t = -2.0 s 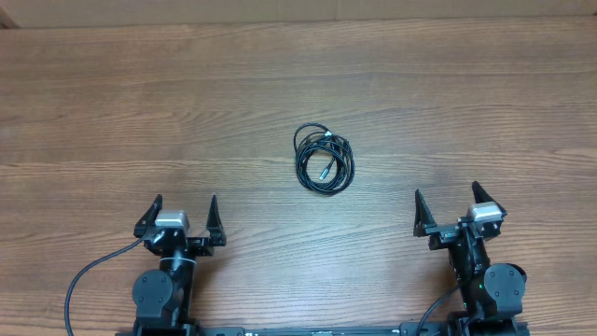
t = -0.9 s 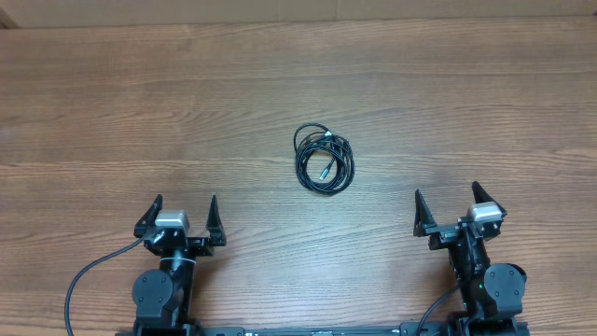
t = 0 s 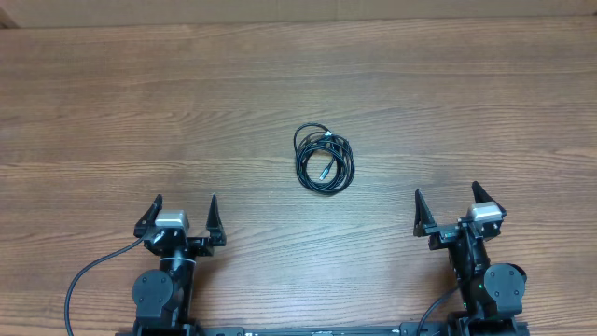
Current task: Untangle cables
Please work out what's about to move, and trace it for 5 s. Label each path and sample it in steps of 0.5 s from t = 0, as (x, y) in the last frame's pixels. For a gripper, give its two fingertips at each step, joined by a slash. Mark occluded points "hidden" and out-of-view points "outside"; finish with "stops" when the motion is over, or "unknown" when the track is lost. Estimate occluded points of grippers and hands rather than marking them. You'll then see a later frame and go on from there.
short black cable: (324, 159) (324, 159) (324, 159) (324, 159) (324, 159) (324, 159) (324, 159) (324, 159) (324, 159) (326, 162) (335, 139)
long black cable: (325, 162) (325, 162) (325, 162) (325, 162) (325, 162) (325, 162) (325, 162) (325, 162) (325, 162) (327, 165) (335, 142)
black cable with USB plug: (324, 160) (324, 160) (324, 160) (324, 160) (324, 160) (324, 160) (324, 160) (324, 160) (324, 160) (326, 163) (336, 140)
robot's left gripper: (163, 197)/(213, 197) (163, 197)/(213, 197) (163, 197)/(213, 197) (163, 198)/(213, 198) (155, 198)/(208, 198) (157, 189)/(211, 188) (178, 135)/(228, 137) (252, 103)/(294, 120) (293, 136)/(320, 153) (304, 154)/(305, 155) (328, 123)/(328, 123)
robot's right gripper: (420, 191)/(471, 183) (420, 191)/(471, 183) (420, 191)/(471, 183) (420, 192)/(468, 186) (426, 192)/(475, 190) (422, 179)/(471, 179) (412, 169)/(459, 169) (411, 169)/(459, 168) (411, 169)/(459, 168) (411, 169)/(459, 168) (395, 160)/(438, 158)

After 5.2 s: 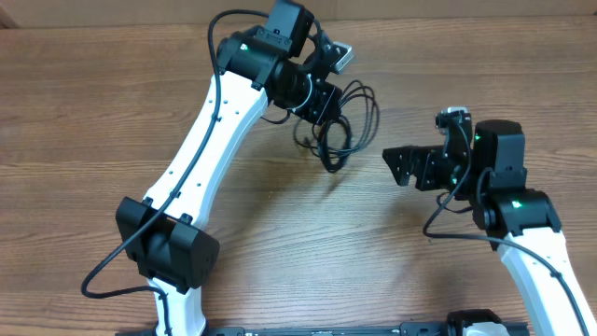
short black cable: (340, 127) (353, 130) (331, 130) (310, 124) (289, 118) (271, 115) (258, 111) (313, 93) (339, 92) (363, 104) (440, 123)
long black cable: (339, 131) (355, 134) (343, 133) (334, 131) (324, 129) (313, 138) (304, 149) (312, 147) stops
black cable with USB plug: (340, 128) (363, 130) (358, 130) (354, 131) (351, 131) (332, 142) (313, 154) (323, 150) stops
robot's left gripper: (340, 112)/(341, 112) (357, 111)/(357, 111) (280, 111)/(280, 111) (249, 110)/(249, 110) (202, 100)/(202, 100) (184, 82)/(184, 82) (286, 43)/(286, 43) (370, 22)/(370, 22) (409, 27)/(409, 27) (350, 32)/(350, 32) (253, 63)/(276, 63)
robot's right gripper: (384, 152)/(421, 148) (386, 141)/(396, 142) (429, 115)/(429, 115) (446, 117)/(446, 117) (487, 136)/(489, 137) (497, 127)/(501, 130) (395, 124)/(429, 124) (347, 120)/(376, 95) (351, 74)/(375, 58) (388, 76)/(388, 76) (486, 32)/(486, 32)

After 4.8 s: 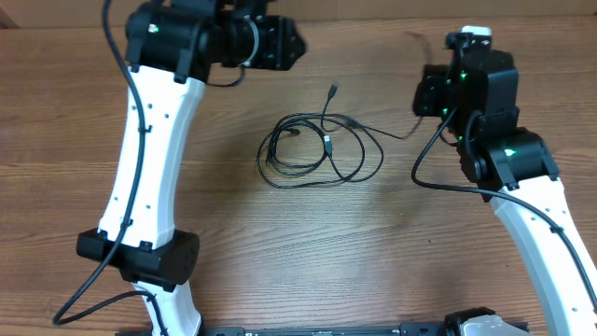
short black cable: (386, 114) (520, 137) (554, 164) (562, 167) stops
long black cable: (311, 149) (311, 149) (311, 149) (311, 149) (311, 149) (311, 149) (311, 149) (304, 139) (288, 112) (282, 91) (289, 79)
robot's left gripper: (279, 49)/(300, 49) (233, 79)/(254, 79) (196, 90)/(221, 91) (193, 112)/(216, 113) (170, 150)/(192, 148) (183, 160)/(225, 151) (233, 143)/(266, 145) (263, 169)/(263, 169) (243, 112)/(243, 112) (268, 64)/(268, 64) (264, 55)/(264, 55)
robot's right gripper: (434, 68)/(434, 68) outside outside outside (544, 93)/(584, 120) (425, 106)/(469, 114) (395, 114)/(439, 115) (395, 116)/(439, 117) (394, 116)/(437, 118) (364, 132)/(403, 127) (324, 125)/(353, 99)

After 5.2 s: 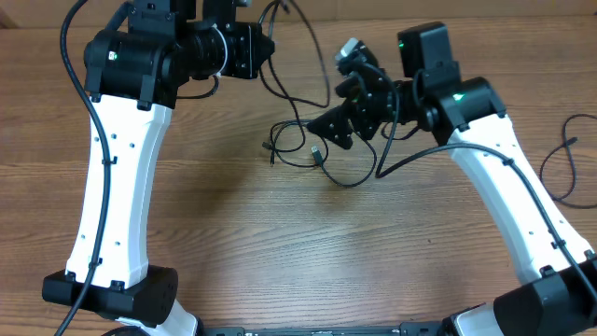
long black cable: (292, 75) (314, 71) (349, 104) (489, 114) (548, 130) (560, 150) (557, 159) stops
robot's left gripper: (274, 46)/(274, 46) (297, 53)/(297, 53) (258, 60)/(287, 59) (222, 86)/(248, 85) (173, 105)/(213, 104) (171, 109)/(212, 109) (168, 106)/(215, 104) (165, 152)/(220, 146) (120, 206)/(175, 185) (119, 200)/(172, 176) (119, 200)/(173, 176)
robot's right gripper: (309, 127)/(332, 92) (287, 120)/(295, 99) (325, 100)/(325, 100) (505, 46)/(505, 46) outside (587, 99)/outside (514, 86)/(554, 107) (409, 114)/(453, 116) (328, 133)/(369, 119) (303, 151)/(342, 141) (302, 161)/(331, 155)

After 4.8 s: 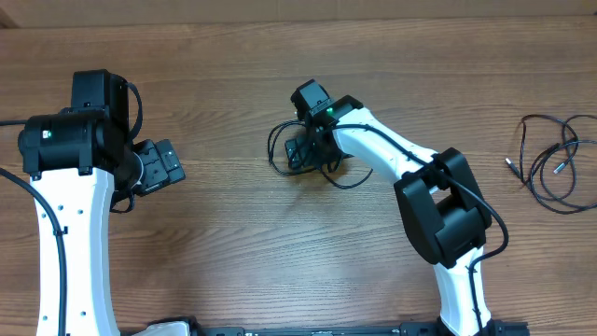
black cable with USB plug: (319, 151) (319, 152) (341, 158) (373, 162) (536, 149) (543, 149) stops
robot's left gripper: (119, 200)/(173, 176) (119, 200)/(173, 176) (120, 200)/(174, 176) (120, 200)/(174, 176) (120, 198)/(174, 174) (131, 153)/(183, 134) (138, 162)/(190, 146) (133, 198)/(188, 183) (125, 207)/(182, 193) (113, 236)/(175, 223) (119, 254)/(179, 241)
robot's right gripper: (296, 162)/(335, 152) (323, 164)/(328, 164) (330, 168)/(332, 168) (400, 144)/(402, 145) (582, 129)/(587, 133) (475, 107)/(515, 126) (398, 129)/(442, 134) (365, 136)/(411, 135) (393, 140)/(445, 141) (440, 164)/(496, 173) (440, 164)/(496, 174)

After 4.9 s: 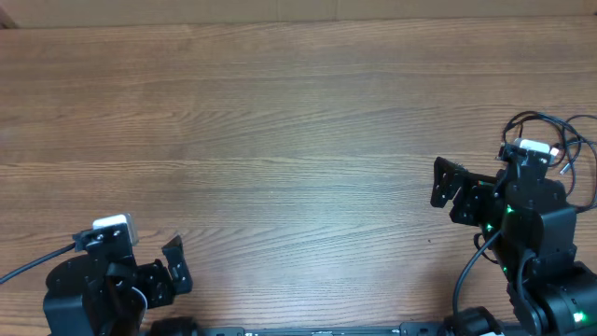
robot's left gripper: (119, 252)/(179, 239) (119, 254)/(180, 241) (120, 254)/(180, 241) (120, 254)/(180, 241) (120, 254)/(180, 241) (120, 254)/(180, 241) (120, 254)/(180, 241) (120, 221)/(179, 210) (154, 196)/(205, 196) (151, 189)/(203, 188) (157, 198)/(207, 196)
robot's right gripper: (440, 164)/(496, 174) (451, 159)/(507, 172) (487, 153)/(544, 162) (468, 173)/(520, 177) (436, 189)/(483, 191) stops

